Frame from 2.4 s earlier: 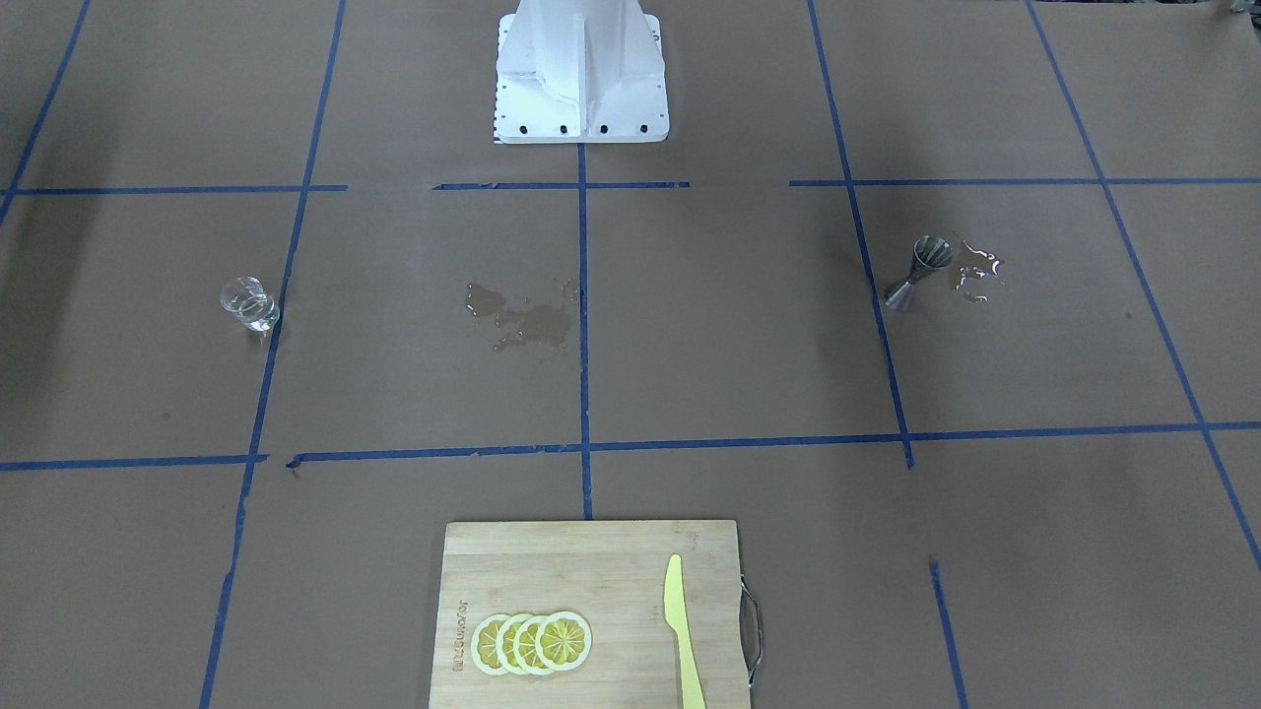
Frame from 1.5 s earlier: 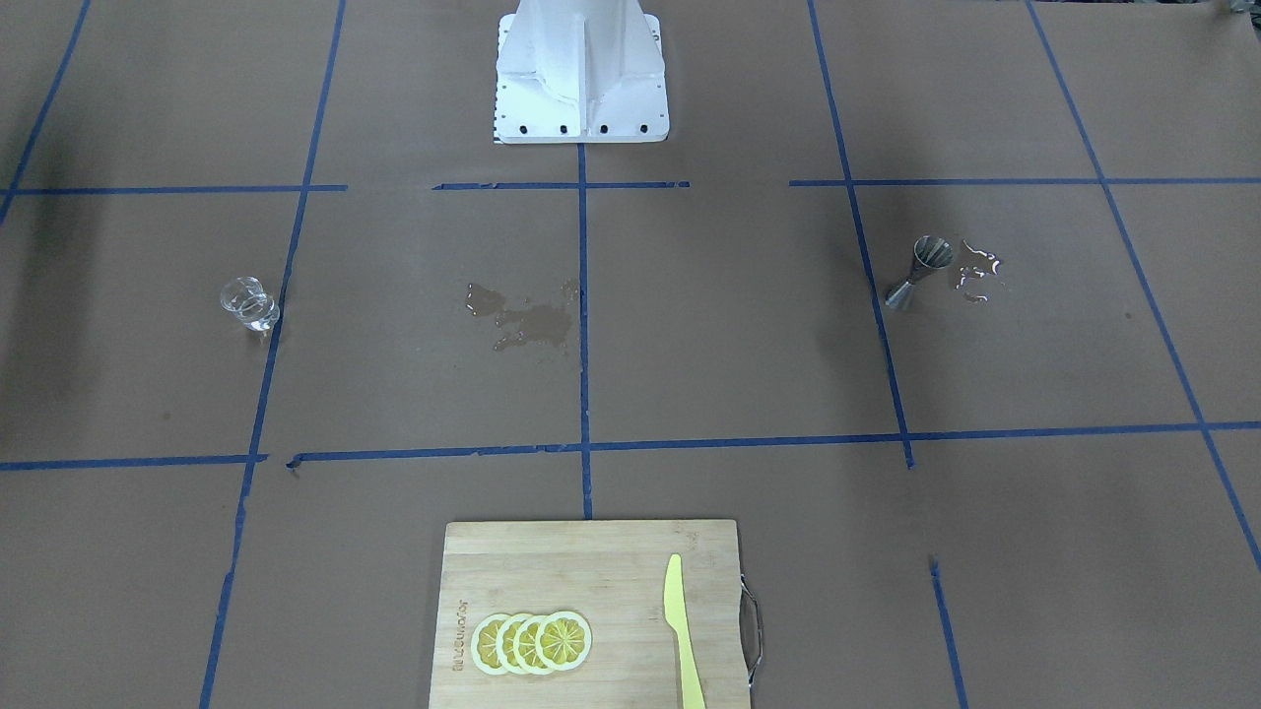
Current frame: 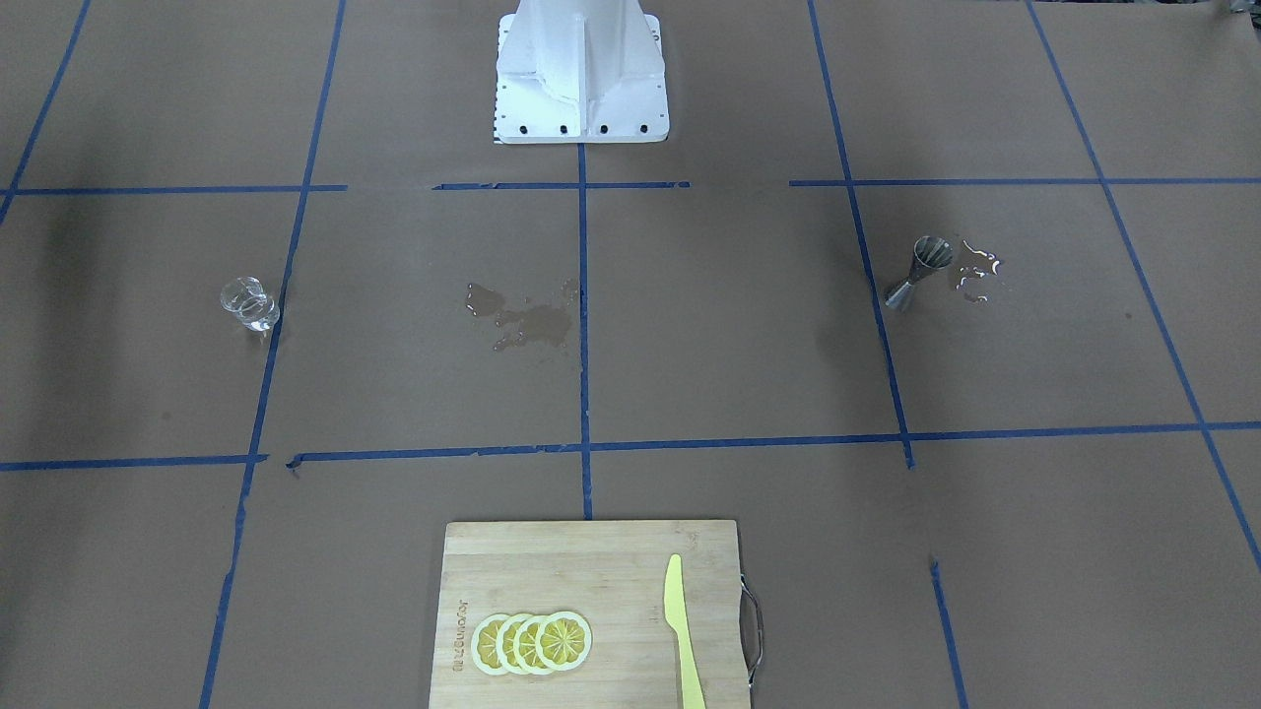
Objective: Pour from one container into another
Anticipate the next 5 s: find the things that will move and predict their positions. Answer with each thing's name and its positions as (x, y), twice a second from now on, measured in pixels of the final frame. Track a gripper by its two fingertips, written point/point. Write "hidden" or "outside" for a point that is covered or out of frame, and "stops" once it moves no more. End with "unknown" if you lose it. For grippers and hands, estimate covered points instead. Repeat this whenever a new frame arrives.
robot's left gripper: outside outside/(1193, 277) (1202, 263)/(1107, 238) (1134, 265)/(1046, 251) (1085, 236)/(1000, 226) (1043, 238)/(968, 231) (998, 245)/(928, 238) (979, 255)/(910, 249) (971, 261)/(904, 256) (959, 271)/(893, 266) (951, 279)/(886, 274)

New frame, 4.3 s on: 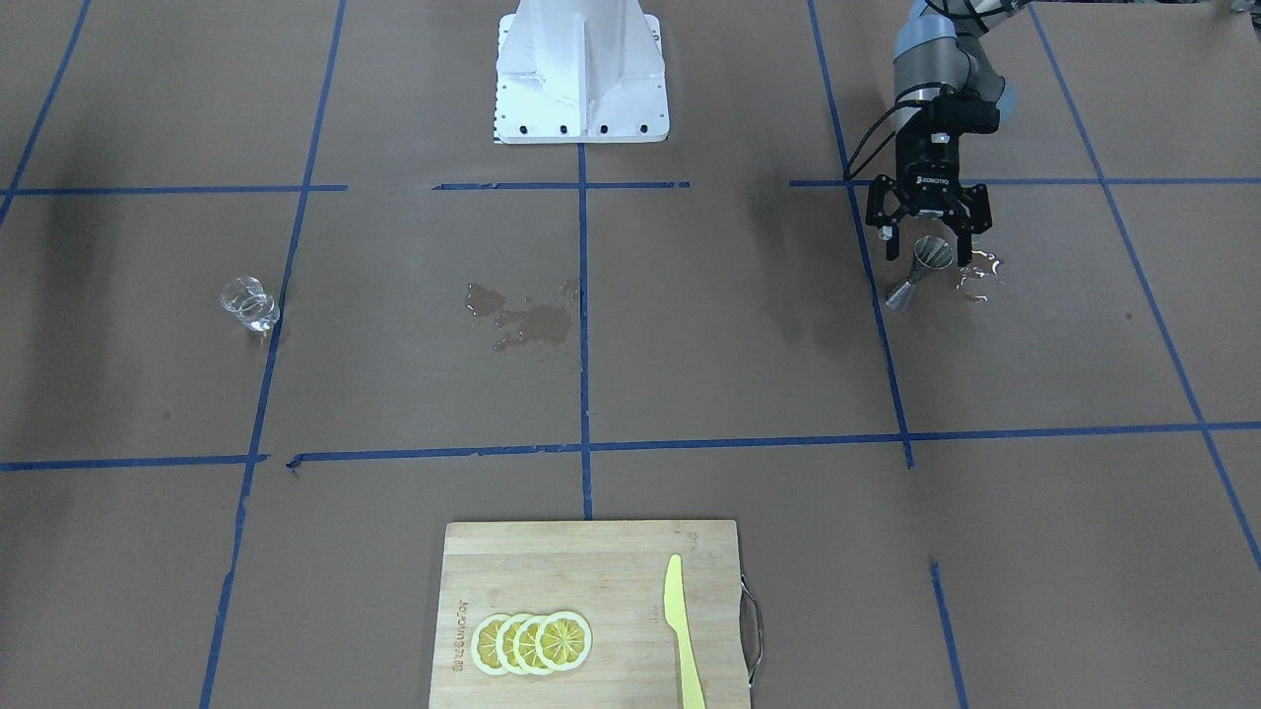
steel double-cone jigger: (918, 272) (918, 272) (918, 272) (918, 272) (918, 272) (918, 272) (918, 272) (922, 271) (920, 266) (886, 234) (850, 201)
robot's left gripper: (961, 268)/(894, 263) (957, 275)/(891, 269) (945, 283)/(881, 278) (944, 286)/(881, 280) (947, 288)/(888, 282) (940, 291)/(900, 287) (941, 291)/(901, 286) (927, 291)/(910, 289) (923, 287)/(908, 285) (913, 261)/(897, 258) (848, 225)/(833, 218)

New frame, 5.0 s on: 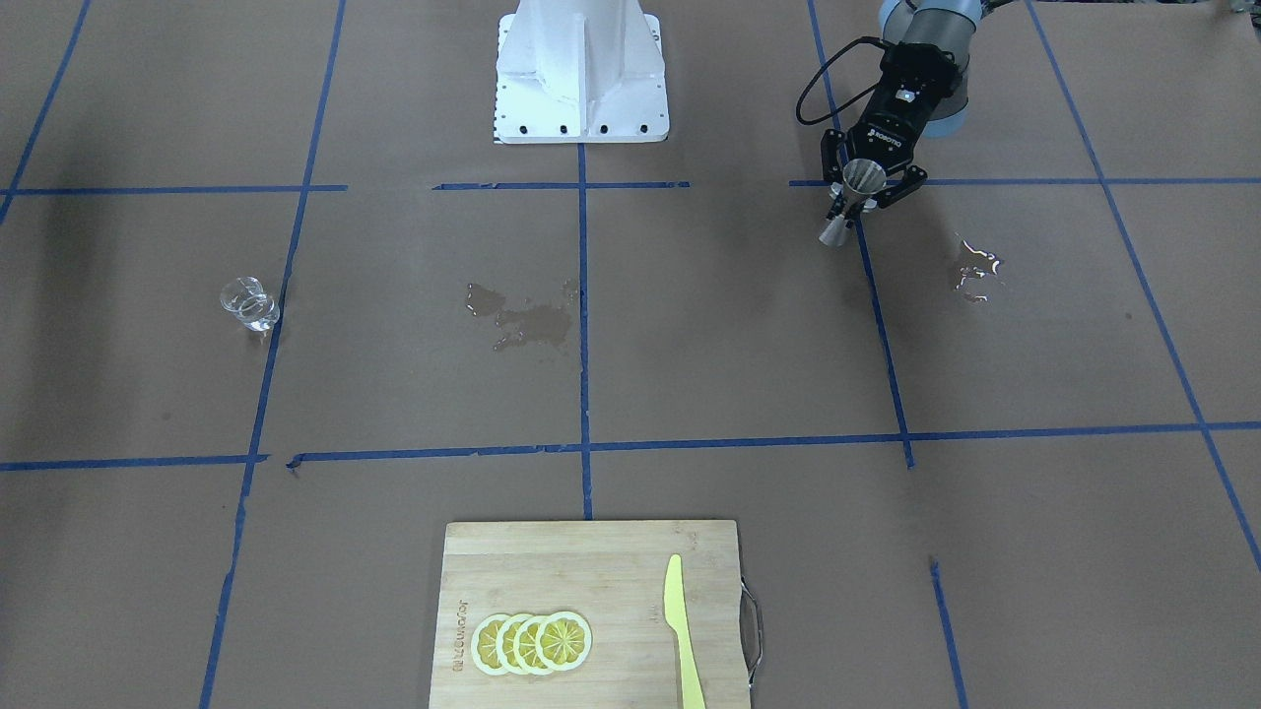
steel double-cone jigger: (851, 201) (778, 231) (705, 262) (632, 292) (606, 295) (581, 296) (563, 299) (573, 307) (578, 312) stops
robot's left gripper: (849, 225)/(834, 218) (799, 217)/(787, 206) (708, 265)/(699, 251) (631, 318)/(623, 303) (580, 313)/(575, 299) (553, 313)/(550, 298) (561, 323)/(556, 308) (572, 333)/(567, 319) (575, 339)/(570, 324) stops
robot's right gripper: outside outside outside outside outside outside (27, 269)/outside (184, 290)/(104, 284) (240, 283)/(161, 275) (250, 294)/(174, 284) (260, 309)/(186, 298)

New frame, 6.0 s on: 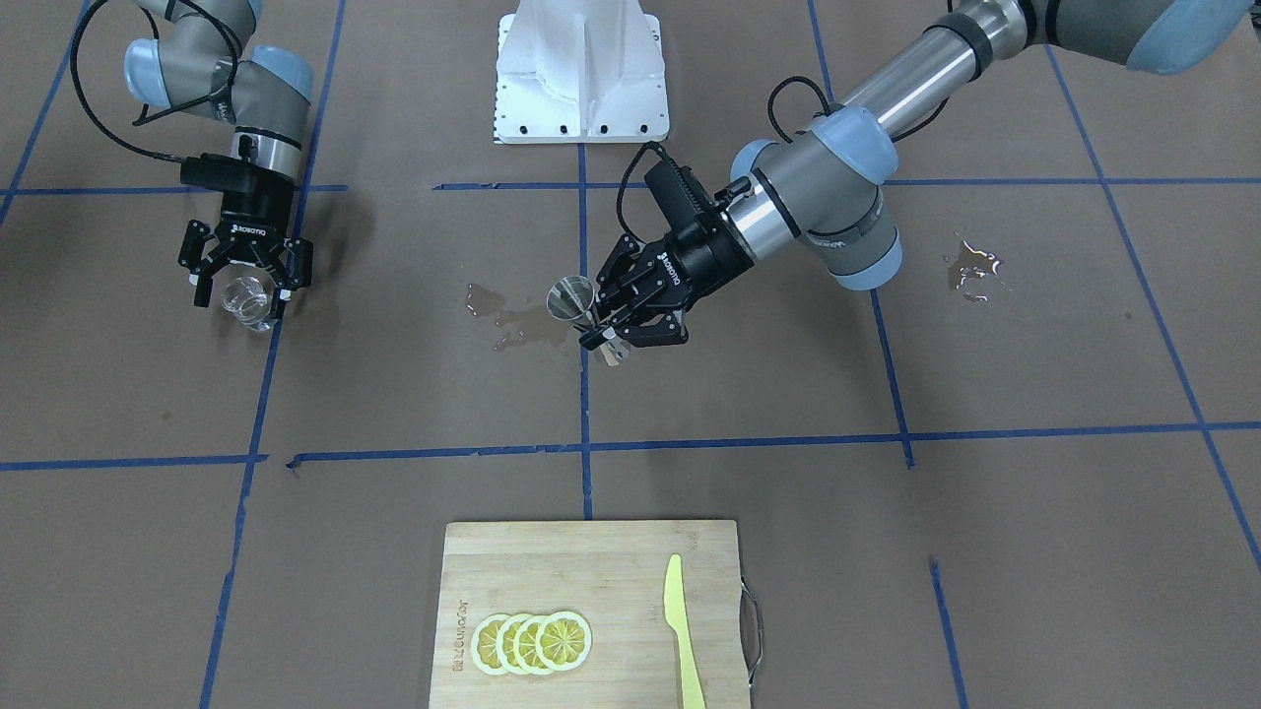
steel double-cone jigger: (587, 319) (591, 319) (593, 319) (593, 319) (593, 319) (593, 318) (593, 317) (596, 311) (588, 300) (577, 289) (575, 287)
small clear glass cup: (250, 303) (250, 303) (250, 303) (250, 303) (252, 301) (254, 297) (256, 294) (270, 290) (299, 293) (330, 299) (364, 291)
robot's left gripper: (584, 344)/(578, 329) (588, 344)/(582, 330) (591, 345)/(584, 330) (591, 344)/(585, 330) (591, 344)/(585, 330) (590, 343)/(584, 329) (590, 343)/(584, 329) (592, 338)/(586, 323) (585, 325)/(579, 311) (573, 314)/(567, 300) (573, 311)/(567, 297)
robot's right gripper: (273, 328)/(203, 316) (277, 326)/(207, 315) (274, 330)/(208, 319) (275, 333)/(220, 324) (267, 336)/(230, 330) (269, 333)/(231, 327) (271, 325)/(229, 319) (285, 326)/(240, 320) (338, 342)/(291, 339) (354, 343)/(305, 342) (358, 342)/(309, 341)

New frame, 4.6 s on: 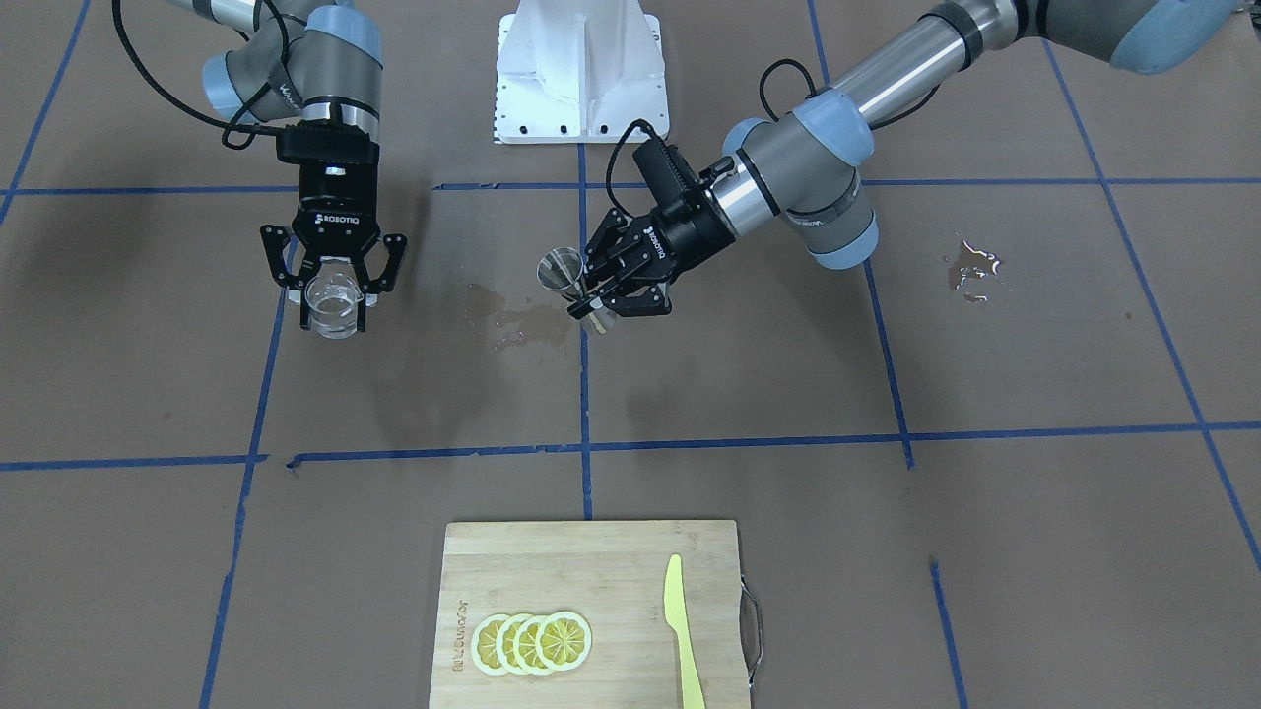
steel double-cone jigger: (575, 288) (575, 287) (574, 286) (573, 286) (572, 284) (570, 283) (569, 281) (567, 279) (564, 275) stops
small clear glass cup: (335, 299) (369, 290) (403, 280) (438, 270) (457, 258) (471, 247) (482, 237) (493, 228) stops
robot's left gripper: (572, 313)/(566, 299) (574, 311)/(568, 297) (574, 310)/(568, 297) (570, 310)/(564, 297) (567, 309)/(561, 296) (567, 309)/(561, 296) (567, 309)/(561, 296) (564, 303)/(558, 290) (557, 293)/(551, 280) stops
robot's right gripper: (355, 343)/(306, 342) (361, 341)/(310, 340) (406, 330)/(354, 330) (464, 312)/(412, 312) (483, 300)/(435, 298) (493, 280)/(447, 277) (513, 270)/(468, 266) stops

